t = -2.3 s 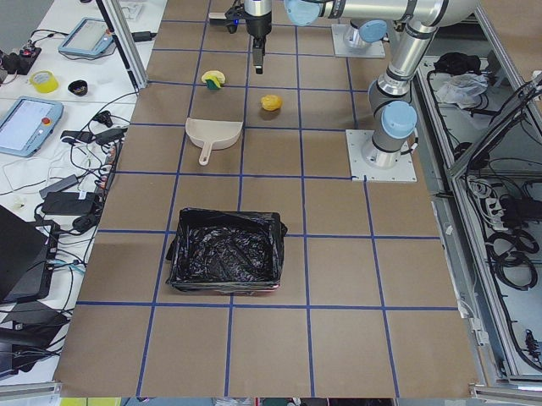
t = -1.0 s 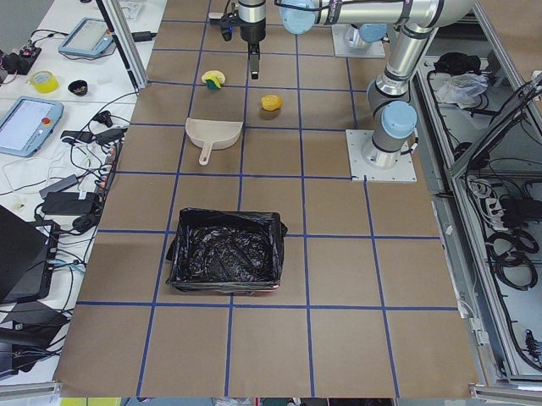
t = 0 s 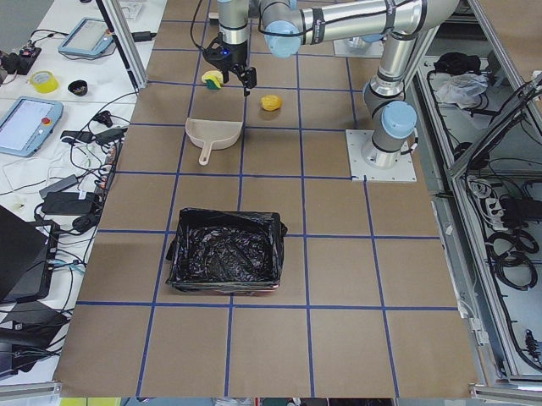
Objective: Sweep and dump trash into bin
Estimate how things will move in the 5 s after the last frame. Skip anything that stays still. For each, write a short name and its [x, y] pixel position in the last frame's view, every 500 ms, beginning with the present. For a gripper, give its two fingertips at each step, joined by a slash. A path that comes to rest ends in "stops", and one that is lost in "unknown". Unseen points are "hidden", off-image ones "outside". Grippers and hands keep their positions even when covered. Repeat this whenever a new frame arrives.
beige dustpan: [213, 136] [213, 136] [213, 136] [213, 136] [213, 136] [213, 136] [213, 136] [213, 136] [213, 136] [212, 134] [205, 124]
left gripper: [246, 96]/[226, 83] [233, 107]/[210, 99] [221, 118]/[195, 115] [214, 134]/[196, 134] [212, 141]/[196, 142] [210, 149]/[196, 150] [212, 151]/[197, 153] [218, 150]/[200, 152] [217, 150]/[202, 152] [212, 150]/[203, 151] [204, 134]/[194, 136]

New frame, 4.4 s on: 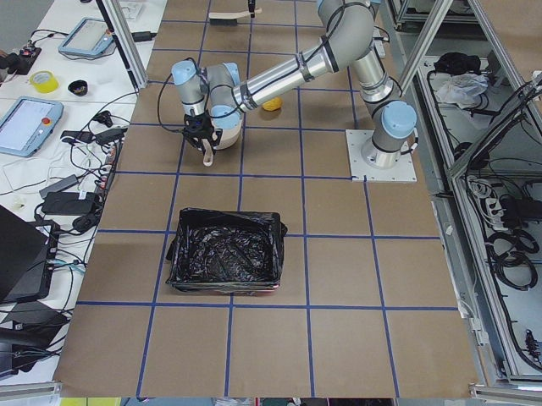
beige dustpan: [213, 136] [206, 125] [201, 115] [199, 106] [201, 105] [204, 104] [207, 102] [211, 100] [212, 99] [211, 98] [212, 95]
hand brush with black bristles: [230, 17] [230, 17] [230, 16] [229, 16] [229, 25] [228, 35] [228, 49] [227, 62] [230, 71] [234, 75] [236, 73]
left gripper: [213, 152]/[204, 153] [205, 137]/[195, 138] [199, 122]/[189, 124] [199, 112]/[188, 112] [202, 111]/[192, 111] [205, 109]/[195, 109] [208, 108]/[198, 108] [211, 106]/[201, 106] [213, 104]/[202, 104] stops
right gripper: [252, 18]/[252, 11] [252, 18]/[252, 12] [252, 17]/[252, 11] [251, 17]/[250, 11] [250, 26]/[250, 20] [249, 36]/[249, 29] [250, 49]/[250, 43] [250, 62]/[250, 56] [253, 71]/[253, 65] [257, 77]/[257, 71] [258, 75]/[258, 69]

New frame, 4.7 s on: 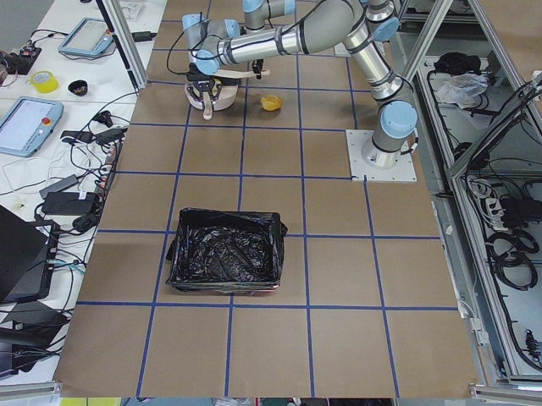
beige dustpan: [211, 97] [213, 93] [214, 88] [215, 88] [213, 92] [218, 100] [233, 115] [246, 121] [259, 127] [271, 125] [274, 122]
hand brush with black bristles: [236, 76] [236, 70] [236, 65] [239, 57] [245, 48] [254, 41] [267, 41] [270, 53] [274, 65] [276, 77] [279, 86]
curved yellow croissant: [210, 88] hidden hidden hidden hidden hidden hidden hidden [259, 119] [270, 116] [274, 112]
yellow and green sponge: [211, 93] hidden hidden hidden hidden hidden hidden hidden [247, 124] [260, 120] [264, 117]
left gripper: [213, 102]/[202, 102] [212, 99]/[202, 100] [211, 96]/[202, 97] [210, 98]/[200, 99] [207, 104]/[198, 105] [211, 115]/[201, 116] [227, 132]/[217, 133] [244, 133]/[235, 133] [262, 134]/[252, 134] [275, 130]/[265, 130] [279, 126]/[269, 126]
right gripper: [258, 79]/[258, 73] [258, 73]/[258, 67] [258, 67]/[258, 61] [262, 59]/[262, 53] [270, 47]/[270, 41] [279, 40]/[279, 34] [289, 43]/[289, 36] [293, 54]/[293, 48] [296, 65]/[296, 59] [300, 78]/[300, 72] [303, 88]/[303, 82]

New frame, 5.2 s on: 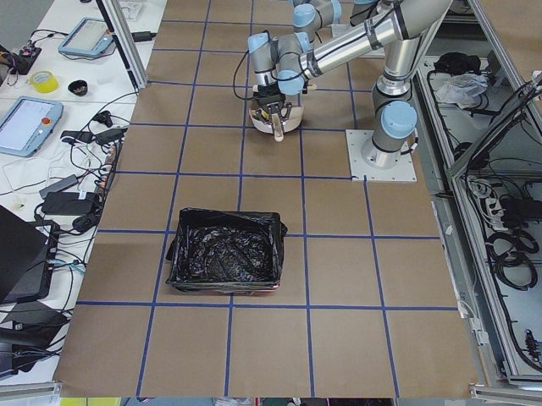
beige dustpan: [276, 120] [275, 116] [273, 111] [272, 105] [271, 99] [256, 101] [248, 116] [244, 134] [240, 153] [237, 180] [234, 209]
hand brush with black bristles: [280, 90] [282, 93] [282, 93] [279, 84] [276, 76] hidden hidden hidden [224, 12] [225, 14] [226, 17]
orange-yellow bread roll: hidden hidden [275, 104] [273, 101] [272, 98] [258, 97] [251, 111] [247, 130] [243, 149] [240, 177] [238, 209]
left gripper: [281, 124]/[271, 124] [279, 121]/[268, 121] [275, 118]/[265, 118] [271, 115]/[262, 115] [267, 112]/[258, 112] [252, 115]/[242, 115] [242, 132]/[232, 132] [236, 154]/[225, 154] [230, 176]/[219, 176] [225, 207]/[214, 207] [220, 242]/[209, 242]
right gripper: [305, 93]/[305, 86] [305, 97]/[305, 90] [304, 96]/[304, 89] [301, 86]/[301, 79] [297, 75]/[297, 69] [278, 47]/[278, 41] [266, 33]/[266, 27] [258, 23]/[257, 17] [250, 14]/[249, 8] stops

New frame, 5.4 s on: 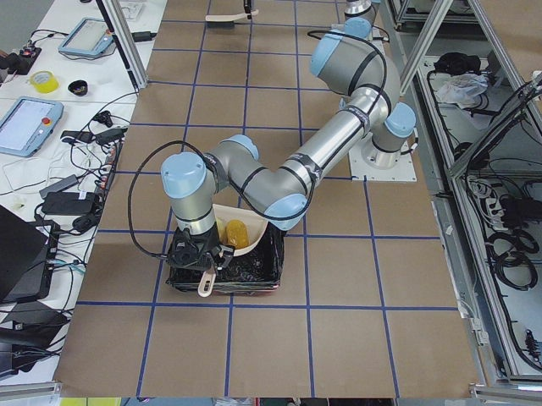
beige dustpan: [232, 232] [232, 249] [231, 266] [229, 275] [224, 277] [223, 274] [230, 261] [240, 251] [253, 247] [245, 246] [238, 246]
curved yellow croissant: [215, 229] hidden hidden hidden hidden [211, 258] [222, 246] [227, 240] [224, 242] stops
yellow and green sponge: hidden hidden hidden hidden hidden [200, 254] [210, 246] [221, 241] [235, 240] [238, 249] [240, 257]
orange-yellow bread roll: [236, 233] [239, 245] [241, 256] [247, 259] [256, 254] [262, 251] stops
left gripper: [217, 269]/[206, 269] [217, 282]/[206, 282] [218, 294]/[206, 294] [214, 297]/[201, 295] [204, 289]/[191, 286] [199, 278]/[186, 274] [205, 260]/[192, 256] [213, 248]/[200, 245] [223, 248]/[210, 245] [213, 246]/[200, 244] [204, 245]/[190, 242]

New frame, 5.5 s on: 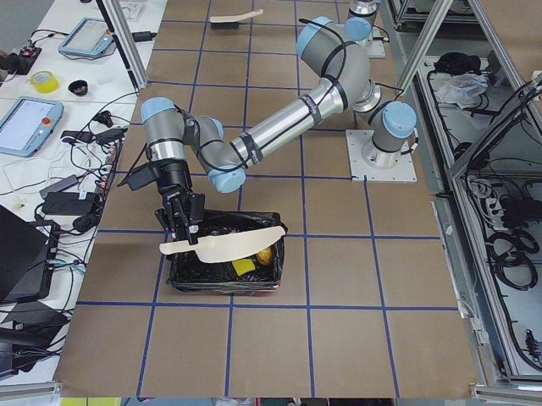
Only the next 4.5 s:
beige dustpan: [229, 245] [205, 225] [183, 204] [190, 178] [197, 152] [197, 145] [196, 141] [198, 138] [203, 137] [209, 136]
left gripper: [194, 244]/[180, 240] [175, 225]/[162, 221] [158, 207]/[145, 201] [169, 184]/[156, 181] [180, 162]/[168, 161] [185, 157]/[173, 156] [189, 154]/[178, 154] [193, 152]/[183, 152] [199, 150]/[188, 150] [204, 148]/[194, 149]

